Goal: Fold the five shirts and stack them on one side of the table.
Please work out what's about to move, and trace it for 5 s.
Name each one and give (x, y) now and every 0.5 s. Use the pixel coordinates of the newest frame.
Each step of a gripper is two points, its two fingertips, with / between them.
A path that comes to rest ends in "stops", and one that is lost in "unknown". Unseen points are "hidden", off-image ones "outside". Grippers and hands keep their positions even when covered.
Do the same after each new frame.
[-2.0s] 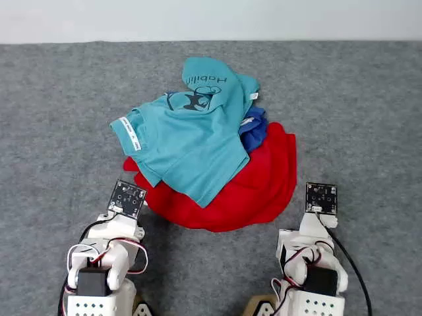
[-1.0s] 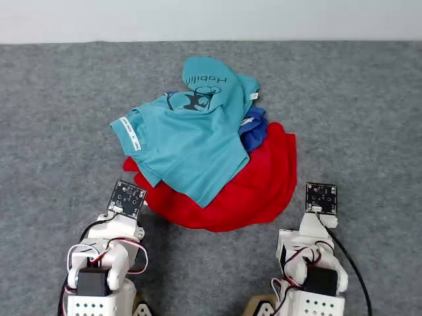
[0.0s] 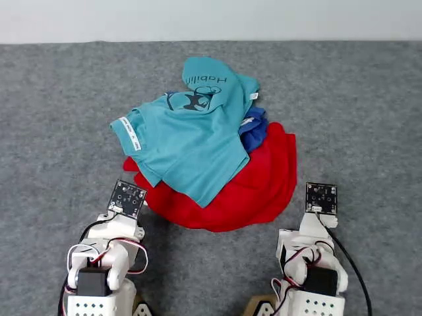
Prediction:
teal shirt: (191, 132) (191, 132) (191, 132) (191, 132) (191, 132) (191, 132) (190, 130) (178, 114) (113, 106) (52, 137) (36, 163)
red shirt: (218, 179) (218, 179) (218, 179) (218, 179) (218, 179) (218, 179) (217, 177) (200, 163) (111, 149) (41, 171) (43, 196)
dark blue shirt: (210, 133) (210, 133) (210, 133) (210, 133) (210, 133) (210, 133) (209, 132) (202, 128) (177, 129) (162, 136) (158, 136)
left gripper: (125, 211)/(130, 212) (125, 211)/(130, 212) (119, 197)/(124, 198) (127, 174)/(135, 176) (152, 159)/(171, 172) (175, 163)/(208, 202) (176, 163)/(208, 198) (151, 153)/(156, 159) (86, 124)/(92, 128) outside outside

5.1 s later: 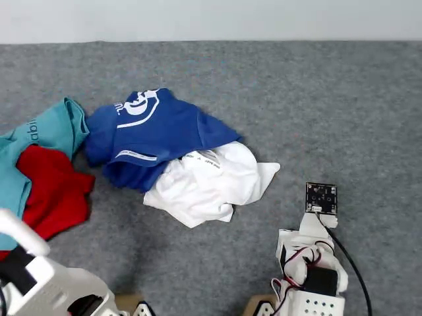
dark blue shirt: (157, 136) (157, 136) (157, 136) (153, 135) (114, 141) (74, 147) (40, 155) (34, 172) (34, 182) stops
left gripper: outside (78, 120)/(128, 143) (142, 127)/(179, 169) (137, 122)/(142, 127) outside outside outside outside outside outside outside
right gripper: (309, 219)/(314, 219) (309, 219)/(314, 219) (309, 219)/(314, 219) (309, 219)/(314, 219) (309, 219)/(314, 219) (309, 219)/(314, 219) (309, 219)/(314, 219) (309, 219)/(314, 219) (309, 219)/(314, 219) (305, 219)/(310, 219) (299, 219)/(304, 219)

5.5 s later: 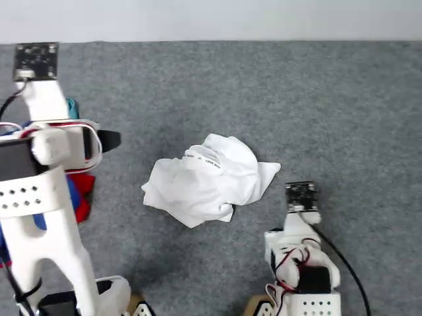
white shirt: (208, 180) (208, 180) (208, 180) (208, 180) (208, 180) (208, 180) (208, 180) (206, 180) (197, 180) (187, 178) (180, 180)
left gripper: (71, 144)/(121, 138) (73, 153)/(121, 149) (76, 163)/(122, 159) (84, 166)/(130, 164) (95, 165)/(142, 165) (91, 165)/(133, 164) (83, 170)/(121, 167) (82, 176)/(119, 173) (76, 176)/(108, 172) (70, 179)/(96, 173) (69, 180)/(94, 173)
right gripper: (293, 219)/(298, 219) (274, 226)/(279, 225) (254, 234)/(260, 231) (261, 224)/(269, 220) (286, 201)/(298, 198) (273, 189)/(293, 181) (247, 180)/(271, 167) (234, 166)/(250, 157) (204, 160)/(209, 157) (158, 161)/(162, 156) (168, 144)/(186, 132)

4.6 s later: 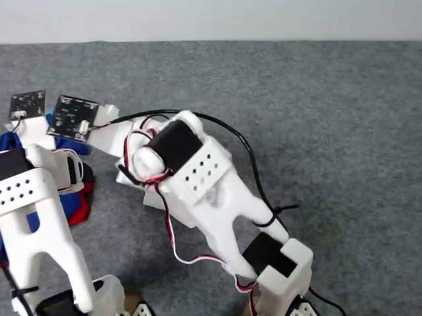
white shirt: (185, 178) (179, 180) (179, 180) (179, 180) (178, 179) (162, 172) (113, 183) (98, 208) (109, 214) stops
left gripper: (69, 180)/(94, 173) (69, 180)/(94, 173) (134, 166)/(175, 177) (154, 160)/(191, 180) (155, 152)/(180, 169) (120, 153)/(126, 155) (36, 157)/(42, 157) (9, 187)/(15, 185) (24, 196)/(30, 195) stops
right gripper: (149, 161)/(153, 156) (173, 140)/(194, 126) (255, 109)/(280, 100) (260, 125)/(284, 116) (267, 143)/(291, 133) (286, 141)/(311, 134) (256, 150)/(280, 140) (206, 168)/(230, 155) (181, 164)/(205, 150) (177, 159)/(200, 145) (173, 155)/(196, 140)

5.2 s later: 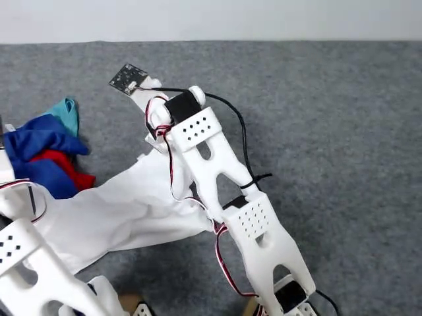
white shirt: (109, 212) (109, 216) (112, 219) (112, 219) (112, 219) (123, 191) (146, 173) (172, 158) (187, 156) (183, 172) (179, 189)
left gripper: (25, 197)/(31, 196) (25, 197)/(31, 196) (34, 205)/(40, 204) (34, 205)/(40, 204) (36, 207)/(42, 205) (32, 165)/(38, 164) (22, 135)/(28, 133) (10, 107)/(16, 105) (3, 91)/(9, 88) outside outside
right gripper: (171, 153)/(194, 138) (188, 190)/(208, 174) (188, 191)/(208, 176) (182, 196)/(191, 188) (179, 191)/(185, 187) (222, 137)/(227, 134) (270, 125)/(276, 122) (318, 123)/(327, 122) (352, 126)/(364, 125) (364, 136)/(381, 133) (376, 145)/(398, 141)

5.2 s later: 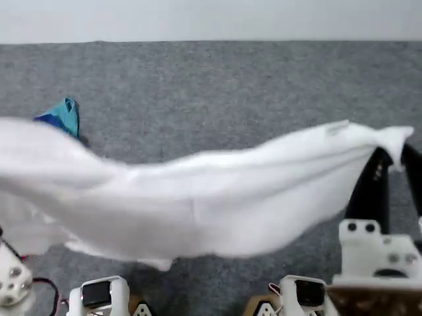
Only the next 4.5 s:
white shirt: (178, 196) (189, 197) (199, 199) (200, 166) (201, 153) (201, 171) (201, 186) (202, 193) (203, 196) (203, 197)
left gripper: outside outside (88, 99)/(97, 105) (95, 56)/(104, 63) (104, 48)/(112, 54) (116, 90)/(122, 95) (121, 159)/(126, 162) (120, 217)/(125, 221) (115, 244)/(120, 249) (111, 247)/(117, 253)
right gripper: (380, 149)/(405, 145) (345, 139)/(360, 136) (309, 128)/(315, 126) (302, 93)/(308, 91) (297, 85)/(303, 83) (295, 118)/(300, 116) (294, 159)/(300, 156) (304, 183)/(310, 181) (308, 200)/(315, 198) (308, 207)/(315, 204)

